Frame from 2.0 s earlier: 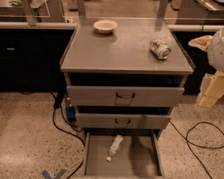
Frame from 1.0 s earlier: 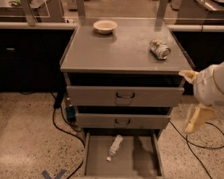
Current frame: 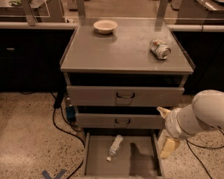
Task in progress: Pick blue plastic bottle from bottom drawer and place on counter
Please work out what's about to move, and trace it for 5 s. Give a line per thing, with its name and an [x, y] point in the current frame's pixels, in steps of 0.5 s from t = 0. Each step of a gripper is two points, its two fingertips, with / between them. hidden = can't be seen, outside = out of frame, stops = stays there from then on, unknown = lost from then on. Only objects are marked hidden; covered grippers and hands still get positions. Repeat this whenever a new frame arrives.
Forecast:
robot gripper: [158, 108]/[162, 157] [156, 110]/[158, 159] [149, 121]/[149, 165] [142, 126]/[140, 167] [134, 135]/[133, 172] [132, 135]/[131, 172] [126, 136]/[125, 171] [123, 136]/[122, 170] [120, 136]/[120, 169] [118, 136]/[118, 167] [115, 135]/[118, 164]

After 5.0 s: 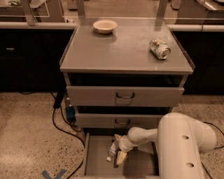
robot gripper: [115, 135]/[118, 164] [114, 135]/[117, 164] [111, 135]/[114, 162] [109, 134]/[112, 160] [109, 135]/[113, 162] [109, 136]/[112, 162] [108, 136]/[111, 162] [108, 139]/[110, 157] [107, 143]/[109, 153] [107, 144]/[109, 153] [108, 145]/[109, 154]

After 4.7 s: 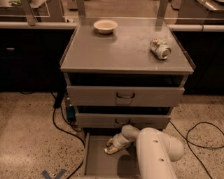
clear plastic bottle with white cap: [118, 146] [119, 147] [122, 148] [126, 149] [128, 149] [129, 149] [129, 150] [128, 147] [129, 144] [128, 135] [127, 126]
robot gripper: [107, 144]/[109, 153] [108, 145]/[109, 154] [111, 147]/[112, 156] [114, 147]/[115, 157] [118, 145]/[118, 156] [118, 146]/[118, 157] [118, 147]/[118, 158] [118, 143]/[118, 155] [119, 140]/[118, 152] [117, 131]/[118, 144] [115, 121]/[117, 136]

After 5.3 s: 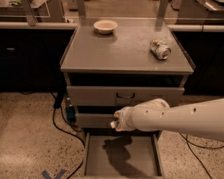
clear plastic bottle with white cap: [127, 120] [126, 108] [125, 106] [123, 89] [121, 71] [118, 57] [112, 47] [108, 45] [107, 45] [106, 45] [104, 47]
robot gripper: [114, 115]/[117, 130] [112, 104]/[115, 119] [111, 101]/[113, 117] [108, 84]/[111, 101] [105, 67]/[109, 85] [100, 53]/[105, 71] [91, 46]/[98, 61] [89, 43]/[94, 59] [88, 43]/[93, 59] [87, 43]/[93, 58] [85, 40]/[95, 63]

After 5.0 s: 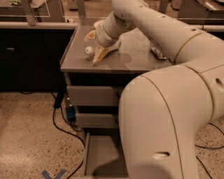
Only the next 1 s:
robot gripper: [85, 40]/[95, 63] [84, 29]/[102, 68] [85, 26]/[103, 67]

